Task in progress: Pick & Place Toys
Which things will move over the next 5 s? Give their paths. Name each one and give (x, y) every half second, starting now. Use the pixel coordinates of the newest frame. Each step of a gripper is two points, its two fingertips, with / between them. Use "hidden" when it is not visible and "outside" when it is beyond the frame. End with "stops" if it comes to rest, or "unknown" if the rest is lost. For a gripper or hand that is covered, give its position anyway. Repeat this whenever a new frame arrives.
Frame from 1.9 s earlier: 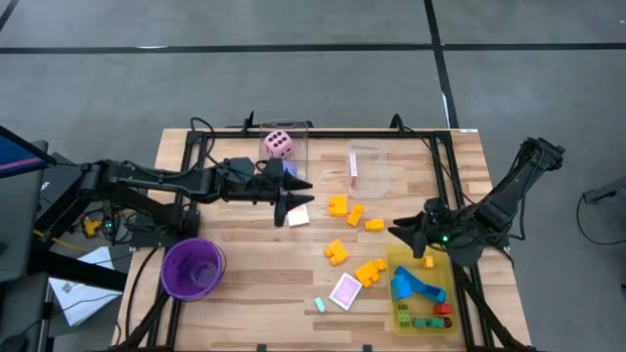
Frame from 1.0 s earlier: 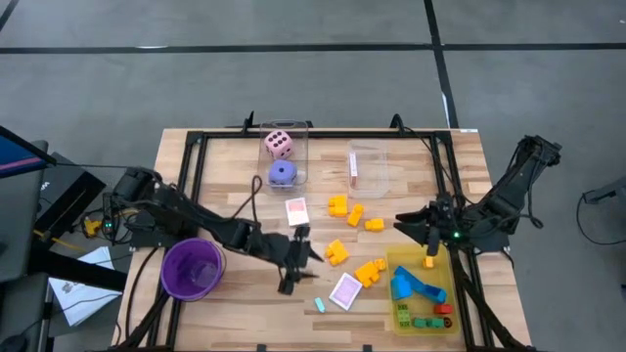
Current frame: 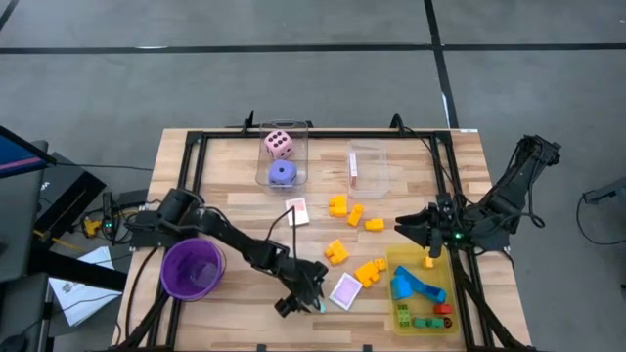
light teal block: (320, 305) (320, 305) (321, 305) (333, 256) (344, 213) (348, 203) (351, 203) stops
robot's left gripper: (322, 299)/(310, 313) (321, 301)/(314, 308) (317, 303)/(315, 306) (322, 280)/(320, 284) (341, 209)/(341, 213) (346, 200)/(346, 205) stops
robot's right gripper: (395, 227)/(396, 220) (395, 227)/(396, 220) (395, 227)/(396, 220) (394, 228)/(396, 217) (389, 220)/(392, 205) (367, 216)/(369, 200) (360, 212)/(361, 195) (357, 205)/(359, 189) (357, 207)/(358, 191) (352, 208)/(353, 192) (348, 207)/(349, 191)

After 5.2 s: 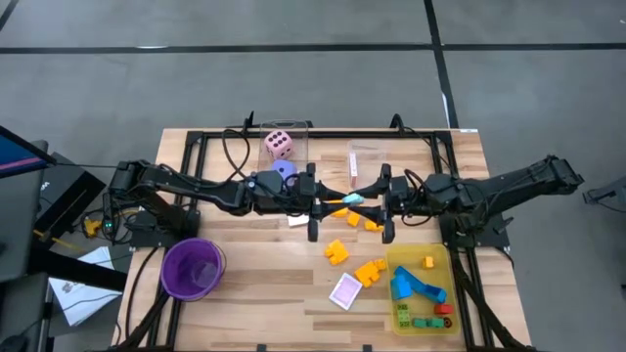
light teal block: (353, 198) (353, 200) (376, 218) (399, 235) (419, 251) (432, 265) (434, 275) (433, 278) hidden (433, 277) (433, 277)
robot's left gripper: (349, 198)/(350, 203) (349, 197)/(350, 204) (335, 194)/(337, 213) (326, 187)/(328, 204) (326, 188)/(328, 203) (326, 187)/(328, 202) stops
robot's right gripper: (348, 208)/(348, 195) (348, 204)/(348, 200) (356, 209)/(356, 205) (388, 229)/(389, 226) (418, 251)/(419, 248) (429, 267)/(430, 264) (431, 274)/(433, 271) (431, 280)/(432, 276) (430, 275)/(435, 267) (428, 264)/(433, 253) (417, 233)/(421, 225)

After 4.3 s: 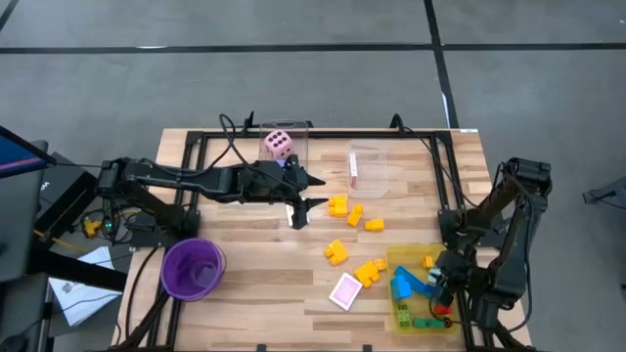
robot's left gripper: (325, 183)/(328, 198) (325, 183)/(328, 198) (325, 183)/(328, 198) (320, 190)/(326, 200) (293, 207)/(312, 213) (291, 219)/(314, 219) (285, 217)/(309, 216) (284, 217)/(307, 214) (280, 222)/(303, 221) (271, 215)/(290, 218) (273, 217)/(290, 221)
robot's right gripper: (430, 273)/(436, 263) (420, 246)/(425, 237) (416, 223)/(420, 216) (412, 216)/(415, 209) (413, 213)/(415, 206) (414, 212)/(416, 204) (415, 212)/(417, 203) (419, 205)/(421, 197) stops

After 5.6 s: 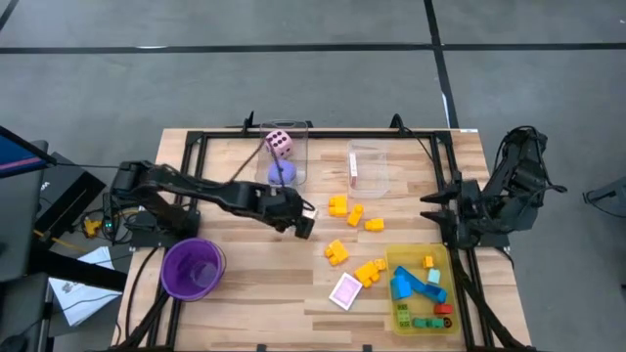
pink and white card box: (306, 214) (314, 224) (322, 234) (328, 241) (330, 243) (331, 243) (331, 243) (331, 243) (366, 243) (392, 201) (401, 185)
robot's left gripper: (292, 225)/(309, 231) (305, 233)/(317, 238) (311, 237)/(322, 242) (318, 246)/(326, 249) (321, 249)/(327, 251) (323, 248)/(329, 250) (323, 248)/(329, 250) (323, 247)/(328, 250) (317, 246)/(320, 251) (318, 250)/(317, 259) (311, 224)/(307, 232)
robot's right gripper: (421, 213)/(420, 200) (410, 209)/(410, 195) (375, 240)/(369, 223) (354, 253)/(343, 235) (345, 252)/(334, 236) (339, 254)/(328, 238) (337, 249)/(331, 241) (337, 245)/(335, 240) (372, 246)/(370, 242) (395, 207)/(396, 203) (403, 183)/(406, 182)

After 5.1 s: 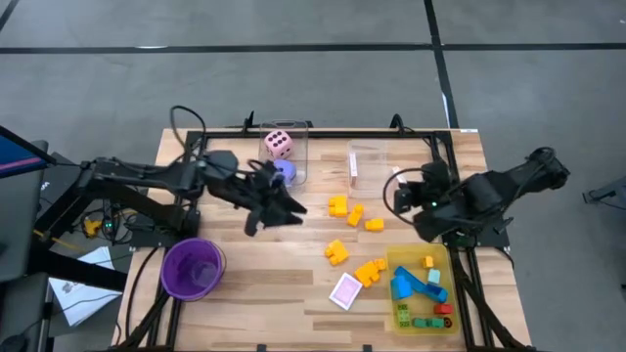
pink and white card box: (403, 182) (391, 175) (379, 168) (369, 163) (366, 165) (365, 166) (364, 167) stops
robot's left gripper: (308, 214)/(304, 222) (301, 195)/(300, 202) (301, 190)/(299, 195) (301, 188)/(298, 194) stops
robot's right gripper: (401, 183)/(404, 182) (384, 161)/(387, 161) (374, 160)/(378, 160) (367, 159)/(371, 159) (365, 159)/(368, 159) (368, 157)/(371, 157) (363, 161)/(366, 161) (363, 163)/(366, 163) (360, 166)/(363, 166) (358, 165)/(361, 166) (355, 166)/(364, 166)

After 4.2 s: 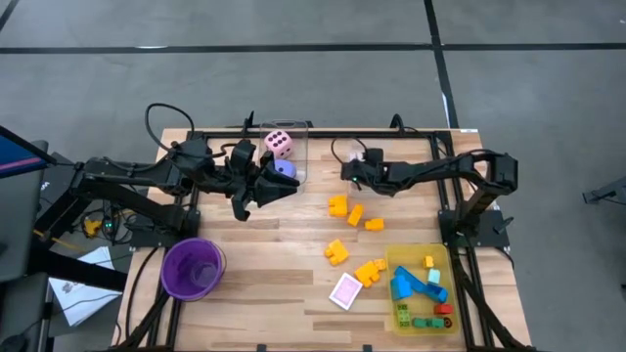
robot's left gripper: (300, 184)/(298, 189) (300, 184)/(298, 190) (300, 184)/(298, 190) (300, 184)/(298, 190) (300, 181)/(298, 187) (296, 175)/(293, 181) (294, 177)/(289, 193) (293, 160)/(291, 185) (293, 155)/(294, 182) (302, 172)/(307, 208) (351, 212)/(366, 249)
robot's right gripper: (359, 165)/(362, 165) (357, 166)/(362, 166) (355, 163)/(365, 163) (359, 158)/(365, 156) (371, 177)/(374, 173) (381, 188)/(382, 183) (391, 193)/(390, 187) (404, 199)/(400, 193) (413, 191)/(408, 184) (424, 192)/(411, 176) (492, 200)/(460, 181)

